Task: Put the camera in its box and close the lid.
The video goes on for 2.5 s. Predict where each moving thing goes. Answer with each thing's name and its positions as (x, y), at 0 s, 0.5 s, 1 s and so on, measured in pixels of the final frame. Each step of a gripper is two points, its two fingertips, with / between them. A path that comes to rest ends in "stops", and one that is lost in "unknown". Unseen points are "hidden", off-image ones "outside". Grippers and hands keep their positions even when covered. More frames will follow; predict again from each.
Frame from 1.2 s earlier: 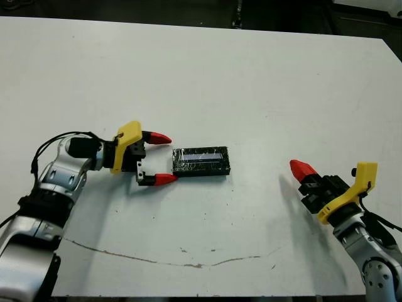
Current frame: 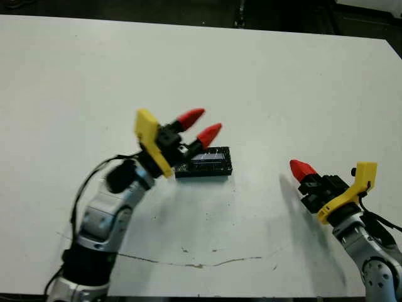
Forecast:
left gripper: (205, 110)/(221, 125) (216, 133)/(221, 137) (215, 141)/(217, 143) (214, 143)/(216, 145) (161, 123)/(163, 125) (106, 125)/(110, 126)
right gripper: (290, 162)/(293, 160) (290, 162)/(293, 160) (290, 163)/(292, 160) (289, 163)/(291, 160) (290, 159)/(292, 156) (296, 138)/(299, 137)

